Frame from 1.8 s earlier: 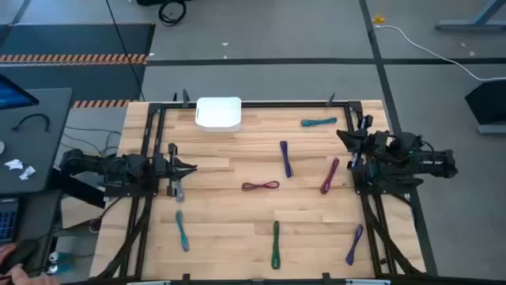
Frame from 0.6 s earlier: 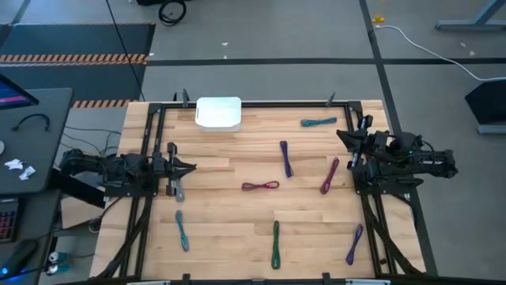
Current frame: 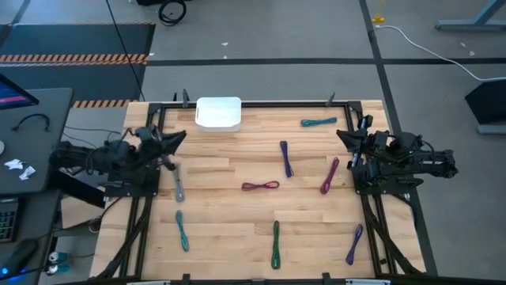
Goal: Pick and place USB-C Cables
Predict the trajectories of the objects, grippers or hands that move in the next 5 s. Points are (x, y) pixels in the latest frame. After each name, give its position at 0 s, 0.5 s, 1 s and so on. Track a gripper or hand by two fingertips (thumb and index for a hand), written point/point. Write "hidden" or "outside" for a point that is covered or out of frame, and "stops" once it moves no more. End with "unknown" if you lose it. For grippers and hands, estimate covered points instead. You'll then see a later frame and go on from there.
gray coiled cable: (178, 182) (178, 182) (178, 182) (180, 180) (183, 178) (185, 176) (221, 109) (221, 103) (217, 110) stops
hand on the left: outside outside outside outside outside outside outside outside (201, 271)/(200, 257) (203, 267)/(204, 248) (201, 267)/(202, 245)
robot's left gripper: (187, 132)/(187, 133) (188, 165)/(189, 165) (177, 173)/(185, 173) (170, 174)/(183, 173) (171, 176)/(181, 175) (189, 166)/(189, 166) (237, 97)/(238, 98) (233, 99)/(233, 100) (225, 112)/(225, 114) (227, 107)/(227, 110) (221, 97)/(223, 105)

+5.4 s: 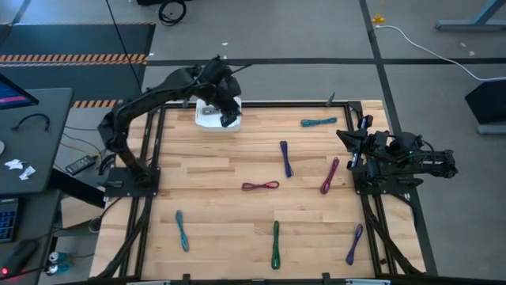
magenta coiled cable: (260, 185) (260, 185) (260, 185) (260, 185) (259, 185) (257, 185) (258, 188) (247, 155) (228, 122) (216, 115) (221, 115)
hand on the left: outside outside outside outside outside outside outside outside outside (183, 281)/(184, 272) (188, 275)/(193, 259)
robot's left gripper: (241, 110)/(242, 115) (272, 156)/(272, 161) (256, 176)/(255, 183) (269, 178)/(269, 187) (266, 182)/(266, 185) (268, 180)/(268, 187) (261, 185)/(260, 191) (264, 168)/(264, 168) (224, 117)/(224, 118) (220, 118)/(220, 119) (226, 115)/(226, 117)

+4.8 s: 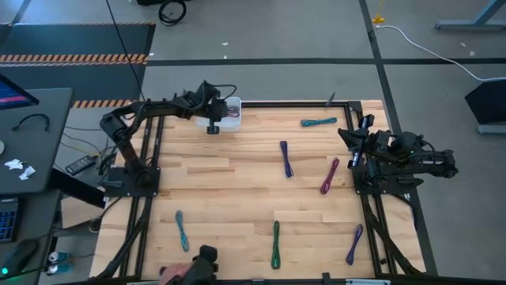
teal coiled cable: (182, 230) (182, 230) (182, 230) (182, 230) (182, 230) (182, 230) (182, 230) (191, 206) (213, 145) (217, 89) (221, 82)
hand on the left: (187, 276)/(193, 264) (188, 272)/(194, 253) (187, 283)/(190, 264) outside outside outside outside outside outside outside outside
robot's left gripper: (227, 114)/(227, 115) (225, 114)/(225, 118) (224, 100)/(227, 109) (226, 133)/(227, 140) (191, 203)/(195, 206) (185, 228)/(198, 227) (175, 230)/(185, 229) (192, 217)/(192, 217) (216, 151)/(216, 151) (220, 81)/(220, 81) (222, 82)/(222, 82)

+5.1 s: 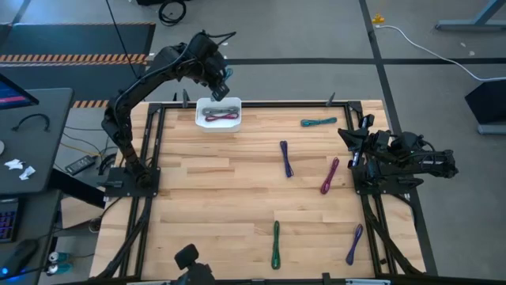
teal coiled cable: (221, 83) (216, 95) (214, 106) (216, 115) (219, 121) stops
hand on the left: outside outside outside (184, 282)/(192, 269) (187, 280)/(193, 267) (190, 276)/(198, 256) outside outside outside outside outside
robot's left gripper: (222, 83)/(222, 83) (216, 91)/(216, 91) (220, 110)/(220, 110) (223, 109)/(223, 109) (221, 120)/(221, 121) (223, 108)/(223, 116) (250, 107)/(252, 114) (260, 154)/(264, 159) (275, 223)/(279, 225) (276, 233)/(285, 234) (268, 232)/(281, 234)
robot's right gripper: (338, 131)/(339, 130) (334, 124)/(334, 123) (308, 135)/(309, 134) (302, 128)/(303, 127) (300, 131)/(300, 130) (300, 129)/(300, 128) (301, 123)/(302, 123) (321, 145)/(321, 145) (322, 150)/(322, 149) stops

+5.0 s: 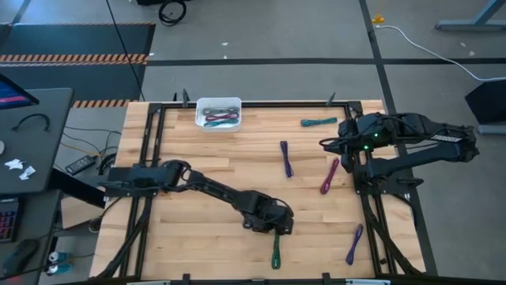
green coiled cable: (276, 245) (268, 241) (251, 214) (229, 127) (225, 111) (222, 103) (219, 107) (218, 108) (218, 109) hidden hidden
robot's left gripper: (268, 232)/(281, 234) (268, 225)/(272, 226) (257, 201)/(258, 202) (240, 126)/(240, 127) (231, 99)/(231, 100) (232, 101)/(232, 102) (225, 106)/(225, 107) (226, 104)/(226, 107) (221, 96)/(224, 104) (268, 115)/(270, 120) (298, 157)/(302, 160)
robot's right gripper: (324, 150)/(325, 150) (325, 150)/(325, 150) (324, 149)/(324, 148) (324, 147)/(324, 147) (322, 135)/(322, 135) (321, 123)/(321, 123) (322, 121)/(322, 121) (321, 122)/(322, 122) (320, 124)/(321, 124) (322, 135)/(322, 135) (333, 148)/(333, 148)

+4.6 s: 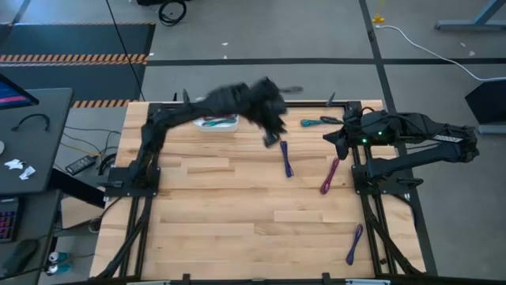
dark blue coiled cable: (286, 158) (286, 158) (285, 158) (279, 157) (256, 147) (220, 116) (215, 111) stops
robot's left gripper: (284, 126)/(285, 131) (293, 157)/(298, 161) (281, 152)/(289, 158) (283, 159)/(283, 160) (260, 146)/(260, 147) (217, 109)/(217, 109) (218, 110)/(218, 111) (218, 110)/(218, 112) (217, 98)/(218, 108) (215, 92)/(220, 99) (228, 115)/(231, 121)
robot's right gripper: (324, 139)/(324, 138) (332, 147)/(333, 147) (332, 147)/(332, 147) (331, 147)/(331, 146) (328, 151)/(328, 150) (316, 144)/(316, 143) (314, 138)/(314, 138) (308, 134)/(309, 134) (306, 137)/(306, 136) (320, 170)/(321, 169) (327, 172)/(336, 173)

